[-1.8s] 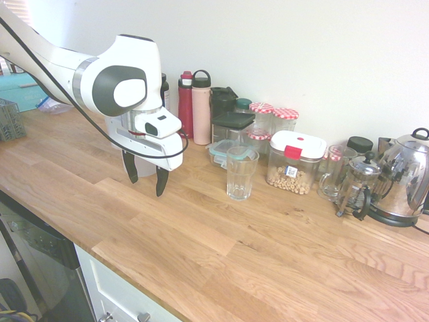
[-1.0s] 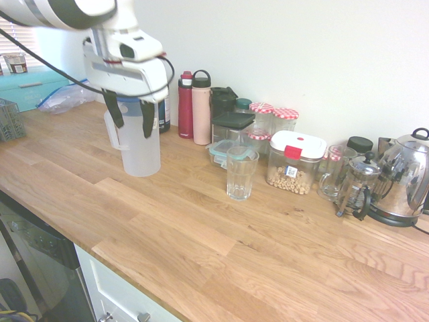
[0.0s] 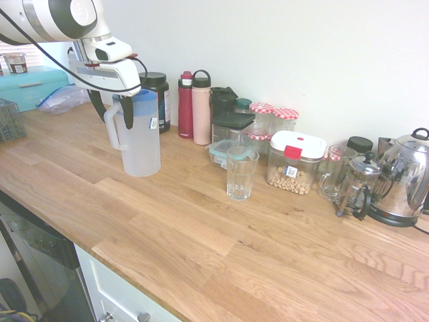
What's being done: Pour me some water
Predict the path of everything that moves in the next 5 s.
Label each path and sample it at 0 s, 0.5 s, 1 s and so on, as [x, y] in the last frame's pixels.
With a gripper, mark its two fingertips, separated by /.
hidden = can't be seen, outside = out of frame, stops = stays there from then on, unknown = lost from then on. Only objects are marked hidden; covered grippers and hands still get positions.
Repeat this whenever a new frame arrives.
translucent pitcher with blue lid: [137, 133] [137, 133] [139, 133] [140, 128] [141, 119] [164, 110] [202, 99] [255, 110] [286, 136] [283, 152] [281, 168]
white gripper with black fingers: [107, 123]/[129, 129] [114, 127]/[132, 135] [118, 128]/[129, 135] [119, 124]/[127, 129] [118, 115]/[127, 120] [148, 105]/[159, 107] [199, 93]/[213, 91] [265, 105]/[281, 99] [295, 126]/[312, 119] [289, 134]/[304, 126] [284, 141]/[297, 133]

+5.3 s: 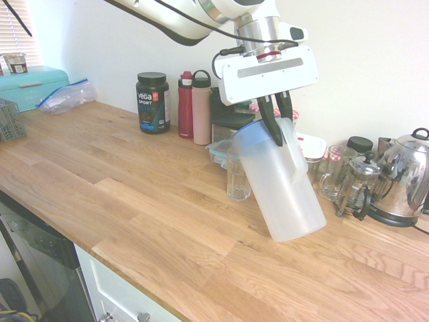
translucent pitcher with blue lid: [280, 179] [274, 167] [273, 173] [280, 176] [283, 172] [228, 112] [153, 43] [139, 46] [161, 83] [169, 111] [159, 120]
white gripper with black fingers: [280, 146]/[292, 138] [279, 133]/[289, 125] [279, 140]/[289, 132] [286, 141]/[296, 133] [289, 139]/[298, 131] [230, 83]/[241, 78] [151, 17]/[163, 17] [123, 29]/[132, 32] [139, 72]/[147, 75] [145, 103]/[153, 106] [135, 110]/[143, 113]

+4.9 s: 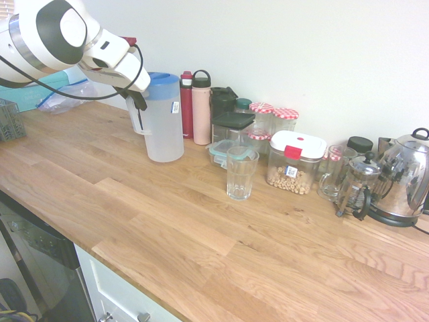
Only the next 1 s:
translucent pitcher with blue lid: [160, 117] [154, 128] [152, 129]
white gripper with black fingers: [137, 107]/[145, 111] [131, 117]/[139, 121] [125, 115]/[138, 121]

